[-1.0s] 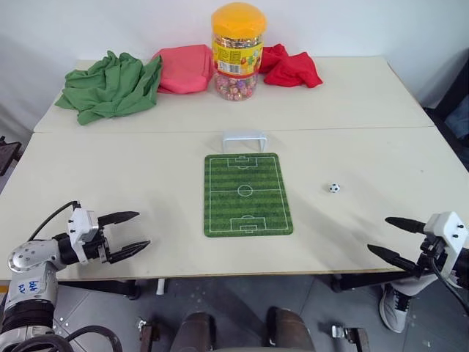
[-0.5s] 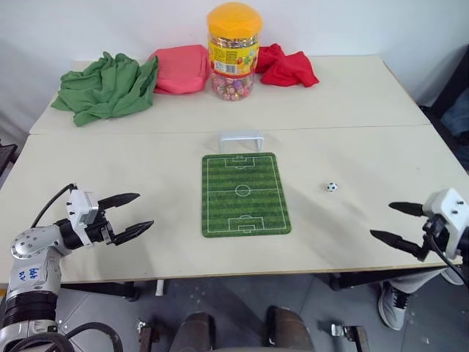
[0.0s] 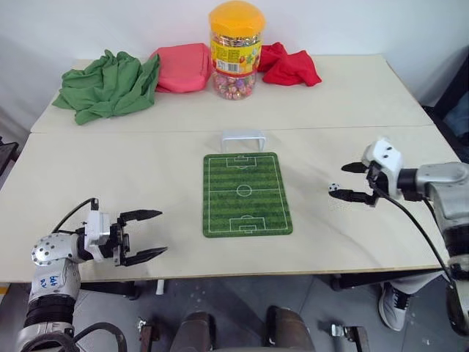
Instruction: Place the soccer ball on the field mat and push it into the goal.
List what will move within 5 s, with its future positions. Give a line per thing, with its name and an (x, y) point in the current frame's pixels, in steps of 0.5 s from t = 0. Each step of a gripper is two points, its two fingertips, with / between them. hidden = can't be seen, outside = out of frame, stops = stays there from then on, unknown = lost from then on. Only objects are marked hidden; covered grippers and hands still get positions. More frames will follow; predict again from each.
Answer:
small soccer ball: (334, 188) (328, 187) (300, 172) (274, 162) (278, 156) (282, 153) (284, 150) (286, 148) (288, 146) (287, 148) (283, 151)
right gripper: (341, 169)/(328, 193) (329, 182)/(325, 193) (325, 179)/(325, 183) (290, 155)/(282, 171) (278, 148)/(270, 165) (284, 146)/(275, 161) (283, 145)/(279, 149) (281, 142)/(276, 148) (280, 138)/(272, 148) (284, 135)/(272, 149) (284, 140)/(273, 152)

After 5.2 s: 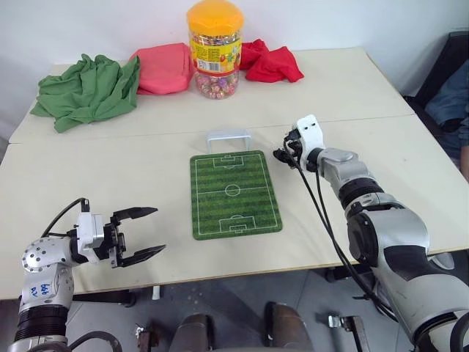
small soccer ball: (282, 152) (271, 171) (256, 195) (243, 215) (237, 224) (239, 224) (240, 217) (239, 197) (239, 178) (238, 153) (238, 142)
left gripper: (158, 210)/(166, 246) (159, 213)/(166, 248) (161, 216)/(167, 253) (162, 224)/(167, 260) (163, 230)/(168, 267) (163, 226)/(169, 264) (164, 221)/(170, 259) (165, 218)/(171, 255) (166, 214)/(171, 251) (163, 209)/(169, 245) (156, 203)/(164, 235)
right gripper: (284, 142)/(273, 153) (270, 167)/(265, 175) (253, 190)/(252, 200) (239, 210)/(241, 222) (232, 219)/(235, 232) (234, 216)/(238, 237) (233, 203)/(239, 232) (235, 191)/(239, 209) (237, 179)/(238, 187) (256, 173)/(256, 182) (303, 187)/(302, 209)

